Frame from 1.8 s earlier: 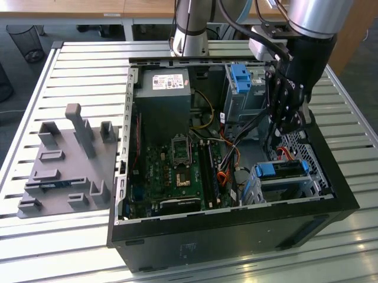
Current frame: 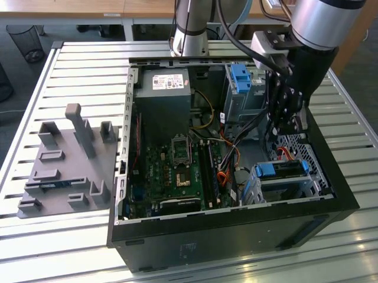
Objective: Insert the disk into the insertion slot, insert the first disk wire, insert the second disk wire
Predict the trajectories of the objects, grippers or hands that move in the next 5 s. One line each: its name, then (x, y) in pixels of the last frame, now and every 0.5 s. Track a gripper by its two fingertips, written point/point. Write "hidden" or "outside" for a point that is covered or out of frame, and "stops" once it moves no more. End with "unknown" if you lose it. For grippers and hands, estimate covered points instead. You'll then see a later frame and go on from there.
black robot gripper: (271, 147)/(266, 143) (273, 151)/(268, 146) (275, 154)/(270, 150) (276, 157)/(271, 153) stops

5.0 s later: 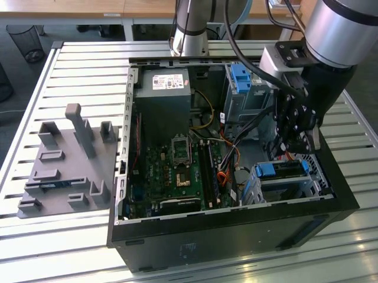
black robot gripper: (278, 159)/(273, 154) (279, 160)/(273, 156) (279, 162)/(273, 157) (279, 163)/(274, 159) (280, 165)/(274, 161) (280, 166)/(275, 162) stops

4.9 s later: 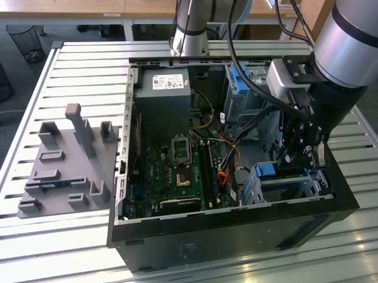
black robot gripper: (281, 169)/(276, 165) (281, 169)/(276, 165) (281, 170)/(275, 165) (281, 170)/(275, 166) (281, 170)/(275, 166) (281, 170)/(276, 166) (281, 169)/(277, 165) (282, 168)/(278, 163) (284, 166)/(279, 159) (285, 164)/(280, 156) (285, 163)/(280, 154)

